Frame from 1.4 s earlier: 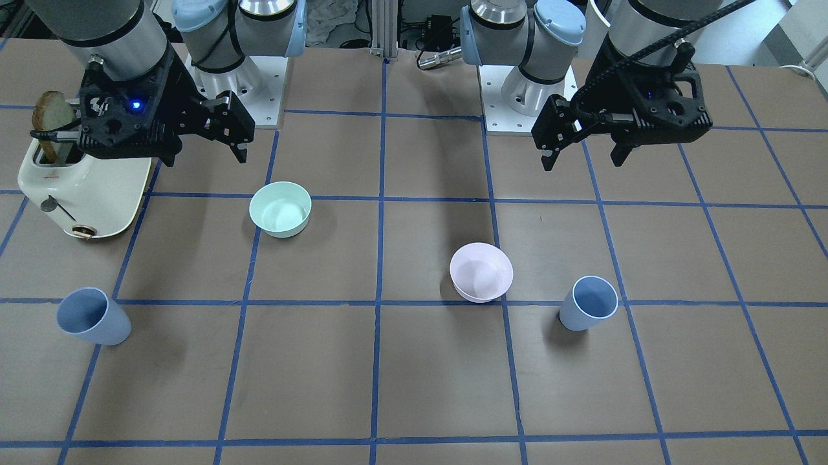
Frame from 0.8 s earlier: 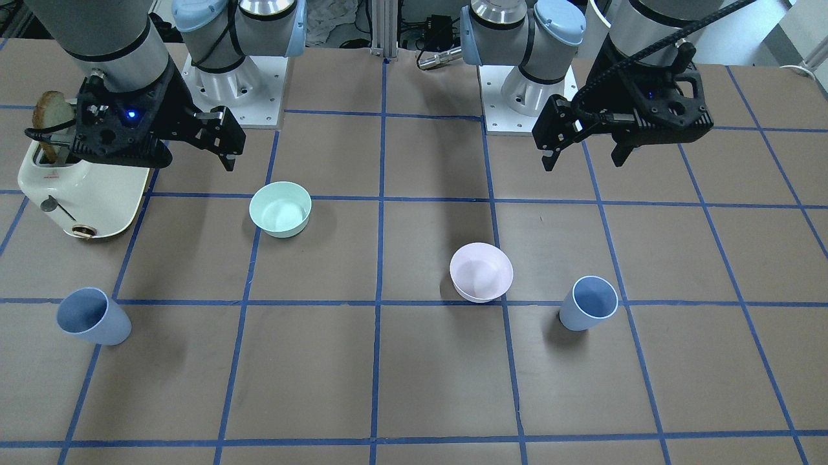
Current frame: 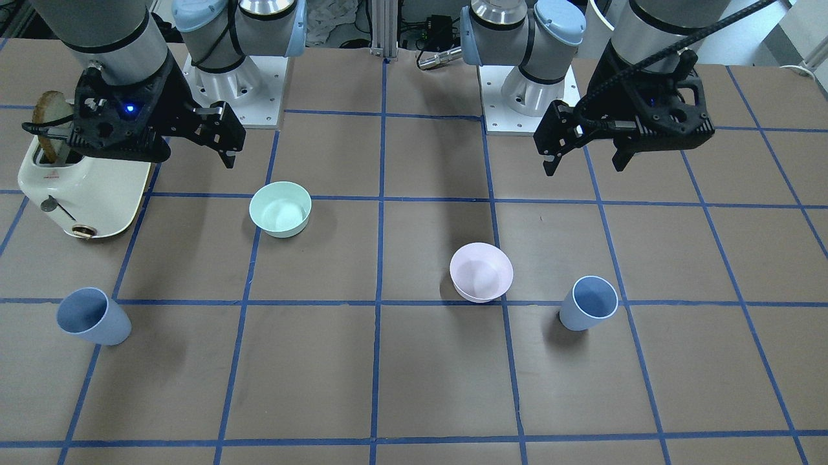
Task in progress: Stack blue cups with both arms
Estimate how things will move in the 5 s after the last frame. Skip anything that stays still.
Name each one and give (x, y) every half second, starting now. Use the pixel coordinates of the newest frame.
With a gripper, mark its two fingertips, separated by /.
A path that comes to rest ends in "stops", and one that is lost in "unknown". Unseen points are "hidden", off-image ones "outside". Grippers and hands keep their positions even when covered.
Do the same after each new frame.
blue cup: (589, 304) (589, 304) (589, 304) (581, 304) (567, 306) (554, 307) hidden hidden hidden hidden (369, 416)
robot's left gripper: (612, 168)/(549, 172) (593, 260)/(538, 262) (598, 299)/(547, 300) (586, 310)/(553, 311) (576, 317)/(574, 317) (536, 315)/(533, 315) (480, 345)/(477, 346) (399, 392)/(396, 393) (368, 414)/(365, 415) (360, 419)/(355, 420) (383, 395)/(337, 407)
robot's right gripper: (230, 164)/(164, 158) (231, 165)/(165, 159) (181, 209)/(114, 200) (98, 273)/(27, 273) (72, 307)/(7, 311) (69, 312)/(10, 317) (76, 312)/(20, 317) (83, 311)/(32, 316) (67, 308)/(59, 309) (62, 299)/(59, 299) (58, 302)/(55, 302)

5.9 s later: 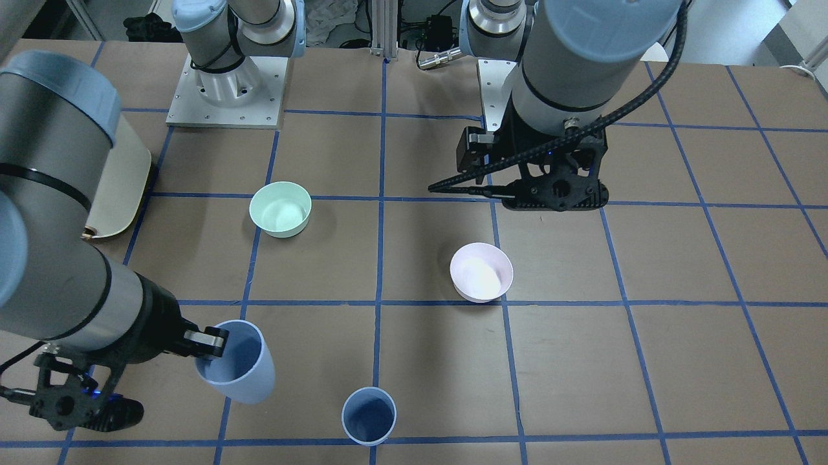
blue cup: (237, 362) (312, 396) (334, 400) (351, 401) (365, 402) (366, 407) stops
robot's left gripper: (549, 180)/(480, 181) (569, 194)/(504, 194) (559, 208)/(498, 207) (565, 191)/(503, 190) (567, 185)/(505, 185) stops
robot's right gripper: (209, 349)/(205, 349) (289, 383)/(285, 382) (338, 385)/(335, 383) (343, 384)/(340, 383) (342, 387)/(339, 386) (352, 395)/(328, 385) (356, 395)/(296, 372) (284, 350)/(215, 343) (244, 275)/(173, 273) (250, 236)/(184, 234) (247, 200)/(183, 198)

